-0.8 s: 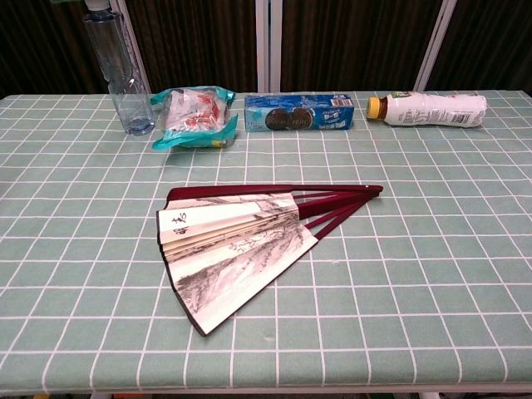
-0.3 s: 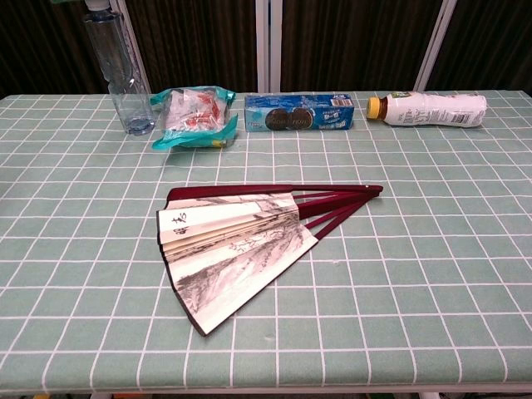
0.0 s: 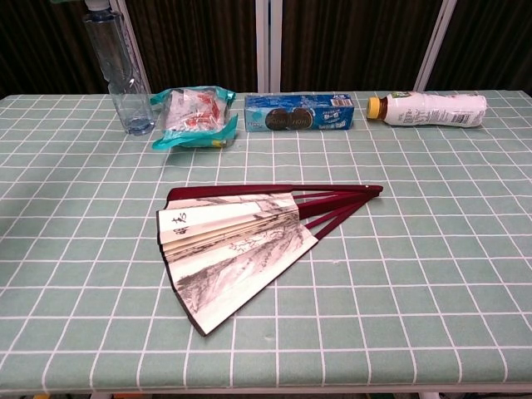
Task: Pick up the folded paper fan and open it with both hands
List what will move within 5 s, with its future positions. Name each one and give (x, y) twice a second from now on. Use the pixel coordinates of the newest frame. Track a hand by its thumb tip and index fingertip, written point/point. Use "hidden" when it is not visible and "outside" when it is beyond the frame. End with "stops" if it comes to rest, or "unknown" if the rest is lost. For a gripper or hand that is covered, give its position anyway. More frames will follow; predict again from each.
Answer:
paper folding fan with dark red ribs: (248, 239) (248, 239) (248, 239) (248, 239) (248, 239) (244, 244) (202, 200) (158, 81) (183, 77) (199, 71) (202, 71)
left robot hand: outside (155, 120)/(197, 72) (241, 169)/(271, 135) (256, 190)/(278, 170) (265, 200)/(282, 184) (265, 205)/(276, 188) (244, 153)/(246, 135) (205, 22)/(199, 3) outside outside outside
right robot hand: outside outside outside outside outside outside outside outside outside (329, 119)/(341, 90) (350, 78)/(355, 62)

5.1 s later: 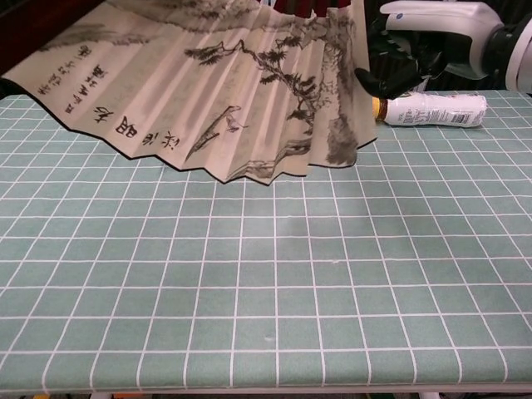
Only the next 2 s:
paper folding fan with dark red ribs: (204, 72) (266, 76) (293, 114) (304, 160) (294, 198)
left robot hand: outside (190, 72)/(191, 42) (196, 131)/(205, 106) (198, 193)/(234, 158) (195, 234)/(273, 170)
right robot hand: (356, 72)/(358, 57) (450, 15)/(459, 7) (486, 64)/(478, 57) (502, 127)/(480, 101) (489, 175)/(465, 114)

